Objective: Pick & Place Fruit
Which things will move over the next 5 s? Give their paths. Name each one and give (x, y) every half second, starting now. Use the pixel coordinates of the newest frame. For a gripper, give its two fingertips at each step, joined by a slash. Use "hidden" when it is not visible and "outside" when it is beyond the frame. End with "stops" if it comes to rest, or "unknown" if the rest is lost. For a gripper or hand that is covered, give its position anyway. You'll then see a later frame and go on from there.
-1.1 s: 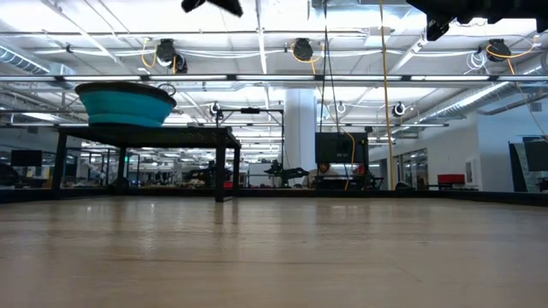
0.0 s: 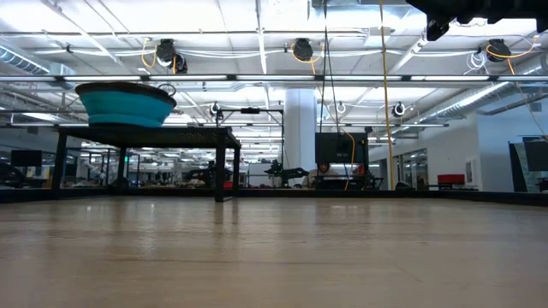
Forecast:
robot's left gripper: outside outside outside (143, 16)/(142, 15) (120, 34)/(119, 33) (118, 43)/(117, 43) (121, 55)/(120, 54) stops
robot's right gripper: outside (407, 4)/(407, 4) (406, 5)/(406, 5) (403, 8)/(403, 8) (420, 24)/(420, 24) (418, 51)/(418, 51) (432, 50)/(432, 50) (436, 45)/(436, 45) stops

